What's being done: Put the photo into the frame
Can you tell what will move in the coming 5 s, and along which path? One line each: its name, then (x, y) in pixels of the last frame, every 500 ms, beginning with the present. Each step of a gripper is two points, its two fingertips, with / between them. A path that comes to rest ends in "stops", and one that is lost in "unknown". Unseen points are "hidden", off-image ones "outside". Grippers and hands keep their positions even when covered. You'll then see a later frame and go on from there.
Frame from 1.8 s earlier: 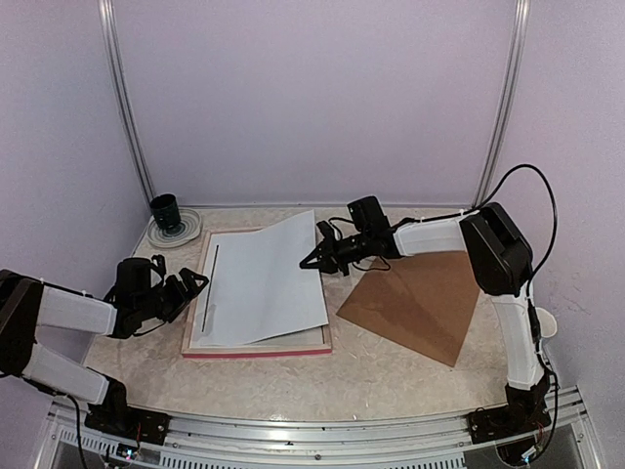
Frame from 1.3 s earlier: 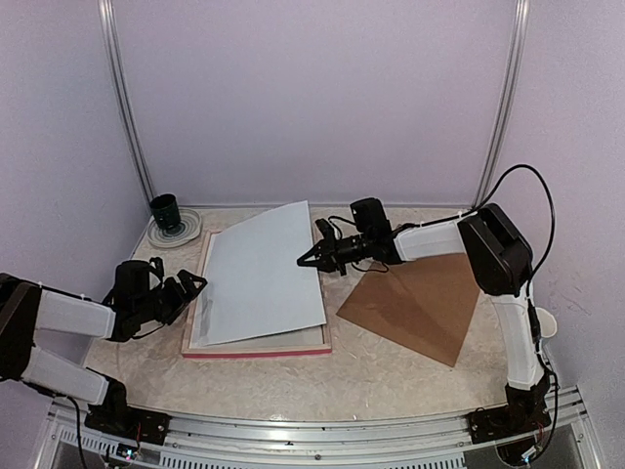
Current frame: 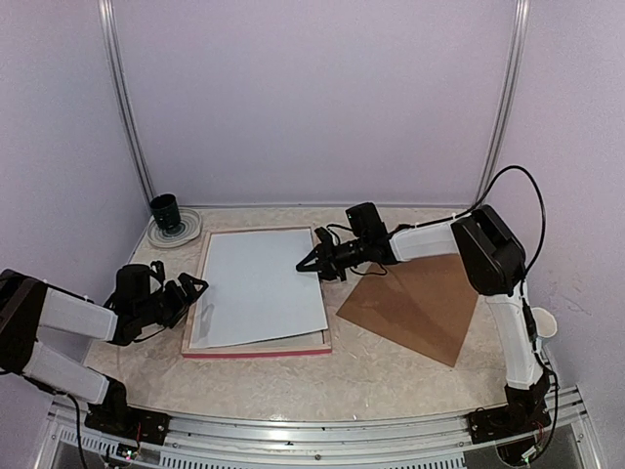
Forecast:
robot's left gripper: (187, 305)/(206, 283) (188, 306)/(206, 284) (188, 307)/(205, 285) (189, 308)/(206, 286) (191, 309)/(208, 287) (191, 309)/(208, 287) (187, 296)/(207, 276) (215, 288)/(241, 273) (268, 267)/(297, 258) (318, 258)/(348, 257) (344, 272)/(374, 274)
robot's right gripper: (297, 269)/(301, 274) (299, 274)/(304, 278) (297, 287)/(302, 291) (295, 280)/(305, 286) (300, 279)/(313, 285) (304, 273)/(322, 278) (315, 262)/(335, 265) (348, 281)/(368, 284) (394, 280)/(414, 290) (434, 276)/(454, 294) (457, 279)/(476, 300)

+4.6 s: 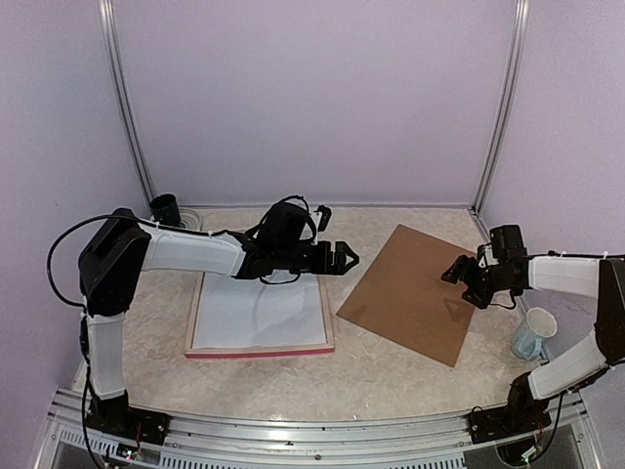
brown backing board: (419, 290) (419, 290) (419, 290) (419, 287) (418, 283) (416, 271) (411, 260) (404, 256) (393, 250) (383, 243) (371, 240)
robot's left gripper: (328, 261)/(358, 261) (347, 275)/(377, 278) (346, 284)/(377, 289) (352, 289)/(382, 295) (352, 289)/(381, 294) (351, 288)/(381, 293) (349, 289)/(378, 293) (345, 291)/(374, 293) (344, 288)/(372, 290) (344, 283)/(372, 283) (338, 272)/(364, 269)
robot's right gripper: (443, 276)/(462, 295) (459, 281)/(477, 301) (458, 292)/(477, 312) (455, 287)/(473, 306) (456, 278)/(472, 298) (459, 249)/(473, 268) (457, 227)/(464, 245) (452, 217)/(455, 235) (442, 204)/(441, 222) (430, 198)/(424, 218) (412, 191)/(405, 211)

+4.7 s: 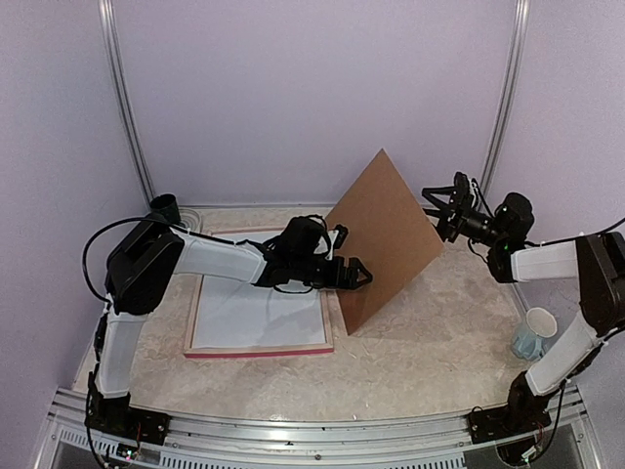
brown backing board: (378, 239) (364, 240) (357, 237) (344, 235) (336, 234) (332, 234) (329, 234) (324, 234) (313, 236) (299, 239) (288, 244)
robot's left gripper: (343, 280)/(371, 280) (334, 250)/(360, 245) (322, 241)/(346, 234) (311, 209)/(332, 197) (307, 215)/(328, 203) (300, 198)/(319, 184) (305, 198)/(321, 181) (306, 199)/(322, 180) (301, 206)/(319, 187) (284, 208)/(301, 188) (264, 217)/(277, 199)
robot's right gripper: (422, 192)/(415, 212) (404, 194)/(397, 214) (390, 190)/(382, 211) (367, 199)/(357, 221) (358, 196)/(344, 219) (344, 218)/(334, 240) (337, 242)/(331, 261) (330, 251)/(329, 269) (321, 260)/(324, 276) (320, 270)/(326, 285) (321, 275)/(328, 289)

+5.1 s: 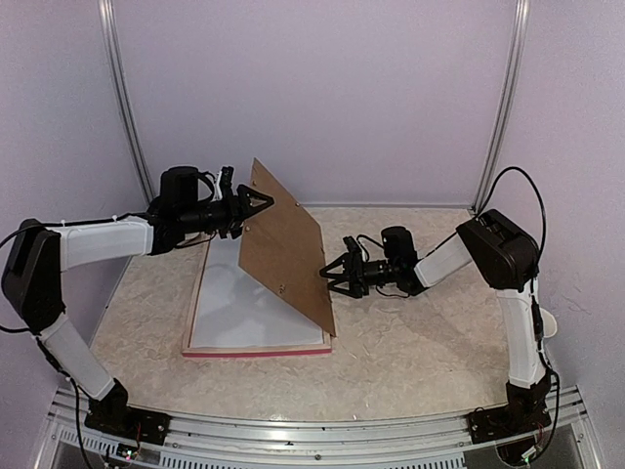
brown backing board: (285, 245) (280, 252) (276, 257) (276, 263) (276, 269) (276, 273) (276, 277) (275, 279) stops
robot's left gripper: (261, 218)/(273, 201) (245, 228)/(252, 217) (236, 233)/(240, 227) (232, 243)/(233, 241) (230, 256)/(230, 255) (226, 267)/(226, 266) (224, 277)/(227, 274) (218, 288)/(223, 283) (217, 290)/(223, 285) (216, 291)/(223, 283) (209, 289)/(223, 272)
robot's right gripper: (320, 275)/(328, 288) (320, 276)/(328, 288) (320, 276)/(330, 287) (321, 276)/(332, 287) (337, 265)/(349, 277) (340, 266)/(352, 279) (332, 268)/(344, 281) (328, 267)/(336, 281) (324, 274)/(327, 281) stops

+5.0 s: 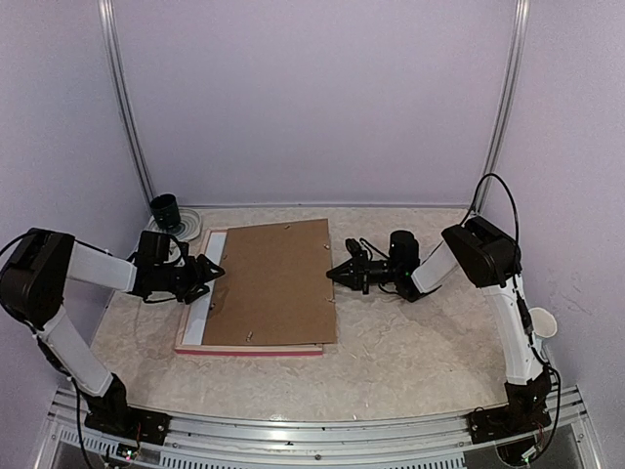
white photo sheet: (254, 287) (254, 287) (254, 287) (256, 287) (267, 283) (277, 278) (278, 277) (280, 275) stops
wooden picture frame with pink edge: (254, 289) (254, 289) (254, 289) (256, 289) (267, 285) (277, 280) (278, 278) (280, 277) stops
brown backing board: (274, 282) (275, 283) (277, 283) (281, 283) (284, 282) (286, 276) (288, 276) (289, 274) stops
robot's left gripper: (208, 288)/(222, 271) (189, 285)/(206, 268) (186, 291)/(203, 274) (190, 288)/(205, 273) (205, 288)/(220, 274) (211, 285)/(225, 273) (213, 284)/(226, 272) stops
robot's right gripper: (328, 277)/(328, 277) (330, 277)/(330, 278) (332, 277)/(332, 278) (336, 274)/(336, 274) (338, 277)/(338, 278) (340, 264)/(341, 265) (340, 263)/(341, 264) (339, 263)/(342, 266) (343, 262)/(351, 267) (353, 272)/(362, 276) (351, 275)/(360, 279)

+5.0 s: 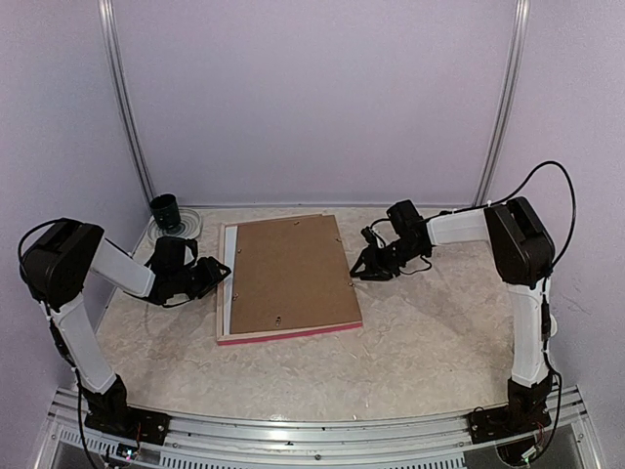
wooden picture frame with pink edge: (282, 276) (282, 276) (282, 276) (282, 276) (282, 276) (282, 276) (283, 275) (286, 274) (290, 274) (295, 273) (298, 273)
robot's left gripper: (218, 282)/(230, 271) (218, 282)/(230, 272) (218, 282)/(230, 272) (218, 282)/(230, 271) (217, 282)/(230, 270) (217, 275)/(230, 263) (218, 269)/(231, 259) (222, 267)/(236, 258) (230, 270)/(243, 262) stops
robot's right gripper: (351, 275)/(360, 279) (350, 279)/(359, 281) (352, 282)/(362, 285) (350, 285)/(359, 287) (345, 255)/(353, 259) (341, 250)/(356, 255) (336, 245)/(351, 251) (333, 238)/(348, 244) (333, 234)/(348, 240) (332, 234)/(346, 240) (329, 232)/(342, 239)

